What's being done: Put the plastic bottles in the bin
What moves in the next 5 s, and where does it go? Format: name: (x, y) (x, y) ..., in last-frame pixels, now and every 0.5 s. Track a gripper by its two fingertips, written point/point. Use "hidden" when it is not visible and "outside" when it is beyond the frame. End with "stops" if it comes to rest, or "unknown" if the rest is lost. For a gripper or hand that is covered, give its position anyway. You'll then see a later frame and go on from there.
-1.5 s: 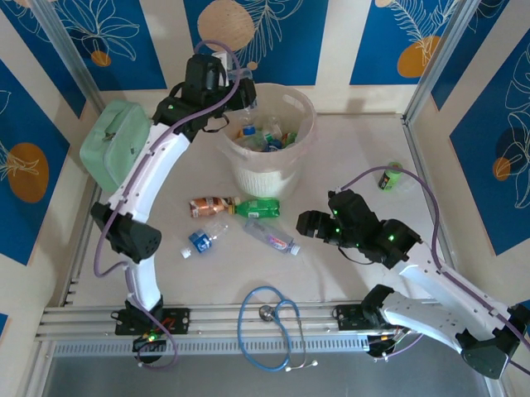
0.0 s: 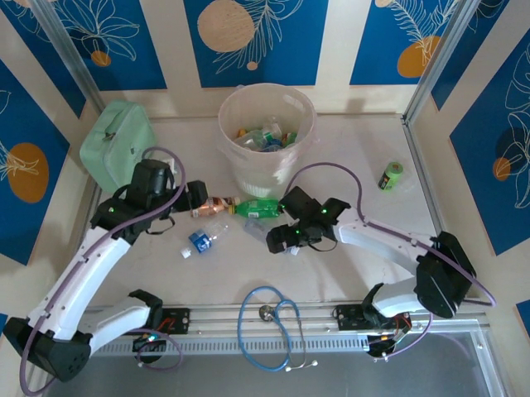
clear bottle with white cap: (271, 237) (269, 237) (268, 237) (266, 238) (260, 241) (253, 221) (277, 149) (288, 99) (263, 100) (238, 113) (233, 116)
brown coffee bottle: (213, 206) (212, 203) (212, 199) (211, 195) (210, 194) (210, 200) stops
robot's left gripper: (176, 194)/(201, 189) (180, 211)/(204, 205) (182, 213)/(205, 206) (182, 213)/(205, 206) (181, 213)/(204, 206) (178, 213)/(202, 204) (181, 212)/(205, 203) (182, 211)/(206, 203) (183, 213)/(206, 205) (181, 214)/(207, 206) (178, 209)/(202, 202)
robot's right gripper: (275, 245)/(300, 238) (271, 246)/(295, 236) (271, 249)/(290, 239) (271, 250)/(287, 242) (269, 253)/(282, 245) (262, 243)/(275, 235) (274, 175)/(289, 172) (283, 120)/(297, 124) (256, 118)/(273, 123) (248, 119)/(271, 123) (267, 126)/(288, 129)

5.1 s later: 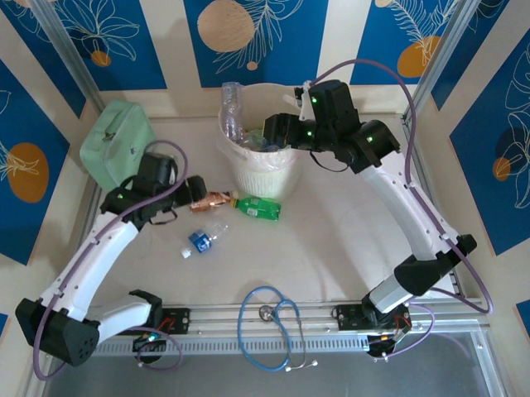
brown coffee bottle: (212, 200) (212, 200) (211, 199) (211, 200) (211, 199) (211, 199) (210, 202) (207, 202) (200, 175) (192, 111) (219, 85)
robot's left gripper: (175, 195)/(200, 187) (175, 176)/(202, 169) (181, 205)/(205, 188) (182, 199)/(205, 186) (179, 200)/(208, 199) (186, 189)/(213, 197) (195, 195)/(218, 204) (194, 214)/(212, 219) (185, 204)/(202, 207) (176, 119)/(195, 117) (220, 100)/(236, 97)
robot's right gripper: (267, 130)/(288, 133) (271, 170)/(292, 168) (288, 191)/(310, 190) (293, 197)/(315, 197) (299, 199)/(321, 200) (305, 202)/(327, 204) (308, 204)/(330, 206) (308, 204)/(330, 206) (314, 205)/(335, 207) stops

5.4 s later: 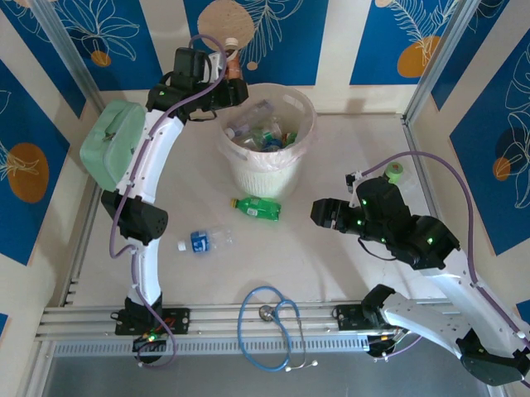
brown coffee bottle: (233, 71) (254, 89) (275, 107) (284, 114) stops
clear bottle with blue label: (206, 241) (206, 241) (206, 242) (206, 242) (206, 242) (206, 242) (206, 243) (203, 248) (201, 248) (202, 253) (202, 255)
robot's left gripper: (231, 96)/(245, 92) (264, 111)/(278, 109) (271, 109)/(292, 103) (200, 150)/(228, 149) (186, 224)/(215, 221) (202, 229)/(230, 240) (206, 227)/(231, 244) (209, 238)/(230, 249) (200, 233)/(228, 245) (191, 240)/(219, 253) (192, 243)/(218, 256)
robot's right gripper: (315, 207)/(337, 210) (315, 207)/(337, 210) (318, 207)/(339, 210) (318, 209)/(339, 211) (308, 212)/(329, 214) (303, 226)/(324, 228) (304, 223)/(325, 226) (308, 222)/(329, 226) stops

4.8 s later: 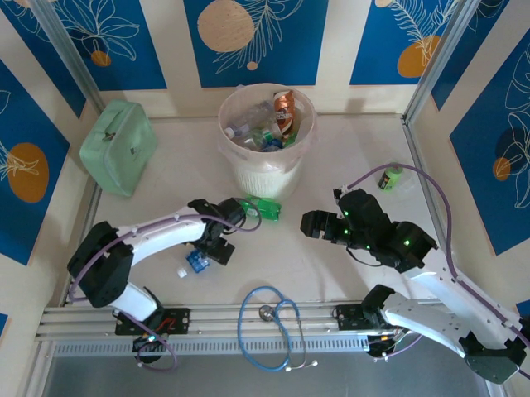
green bottle with yellow cap: (258, 208) (258, 208) (258, 208) (258, 208) (258, 208) (258, 208) (258, 208) (258, 208) (258, 208) (256, 208) (247, 211)
clear bottle with blue label: (202, 257) (202, 251) (200, 251) (198, 247) (201, 216) (224, 131) (259, 113) (260, 121) (261, 130) (262, 136) (262, 136)
robot's left gripper: (192, 242)/(219, 257) (194, 242)/(215, 249) (192, 238)/(215, 243) (192, 243)/(209, 246) (194, 211)/(210, 212) (218, 110)/(237, 111) (252, 99)/(269, 100) (237, 103)/(266, 106) (156, 178)/(185, 171) (183, 221)/(206, 210) (184, 219)/(206, 208)
robot's right gripper: (305, 221)/(329, 225) (308, 221)/(329, 225) (302, 223)/(323, 226) (299, 224)/(320, 226) (298, 223)/(319, 225) (293, 223)/(315, 223) (293, 224)/(315, 224) (289, 224)/(314, 223) (261, 230)/(285, 218) (258, 223)/(280, 210) (252, 227)/(271, 212)

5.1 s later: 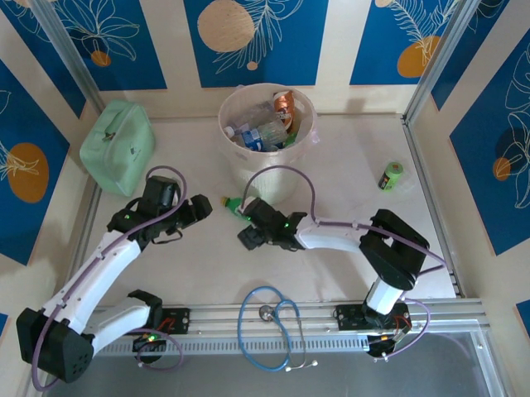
green bottle with yellow cap: (246, 211) (241, 214) (241, 213) (239, 215) (230, 216) (254, 130) (268, 104) (272, 111) stops
robot's left gripper: (184, 219)/(206, 207) (194, 216)/(214, 203) (186, 215)/(207, 201) (183, 216)/(204, 202) (179, 219)/(201, 206) (175, 213)/(197, 200) (176, 213)/(198, 201) (176, 213)/(198, 202) (176, 213)/(198, 202) (167, 210)/(194, 199) (147, 193)/(179, 187)
robot's right gripper: (247, 233)/(266, 217) (248, 225)/(270, 213) (238, 227)/(260, 218) (244, 231)/(259, 225) (235, 235)/(251, 226) (241, 162)/(261, 155) (260, 118)/(278, 117) (267, 123)/(290, 121) (272, 120)/(296, 118) (283, 125)/(310, 122) (329, 202)/(362, 200)

